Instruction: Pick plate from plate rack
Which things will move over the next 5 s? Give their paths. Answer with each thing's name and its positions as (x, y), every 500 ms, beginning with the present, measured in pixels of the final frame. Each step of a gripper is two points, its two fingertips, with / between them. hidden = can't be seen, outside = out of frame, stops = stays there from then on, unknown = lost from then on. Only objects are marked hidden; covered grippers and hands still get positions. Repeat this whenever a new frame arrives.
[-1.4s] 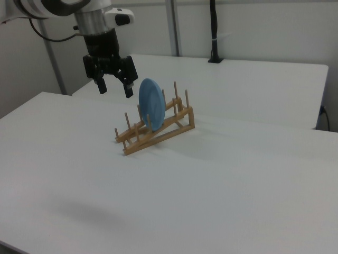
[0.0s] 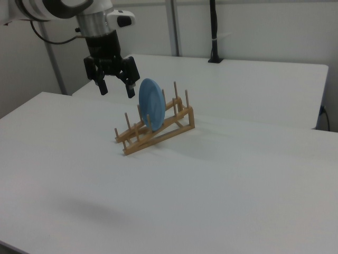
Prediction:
blue plate: (152, 105) (152, 105) (152, 105) (152, 105) (152, 105) (151, 105) (151, 105) (150, 103) (150, 100) (150, 97) (148, 95)
gripper: (132, 97)/(107, 94) (142, 93)/(118, 92) (152, 89)/(128, 89) (165, 91)/(143, 91) (163, 97)/(149, 97) (162, 101)/(153, 102) (164, 102)/(156, 103) (164, 102)/(160, 102) (163, 102)/(161, 102) (164, 100)/(162, 100) (163, 91)/(161, 91)

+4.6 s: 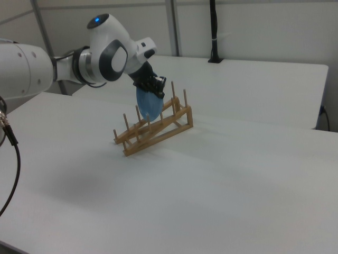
blue plate: (149, 97) (148, 94) (131, 104) (111, 133) (100, 158) (100, 170) (100, 181) (101, 189) stops
gripper: (163, 97)/(162, 97) (162, 92)/(160, 92) (152, 102)/(150, 102) (135, 136)/(132, 136) (129, 171)/(127, 170) (131, 184)/(126, 184) (144, 175)/(124, 173) (138, 146)/(112, 145) (121, 117)/(97, 116) (106, 102)/(85, 99) (105, 99)/(85, 95)

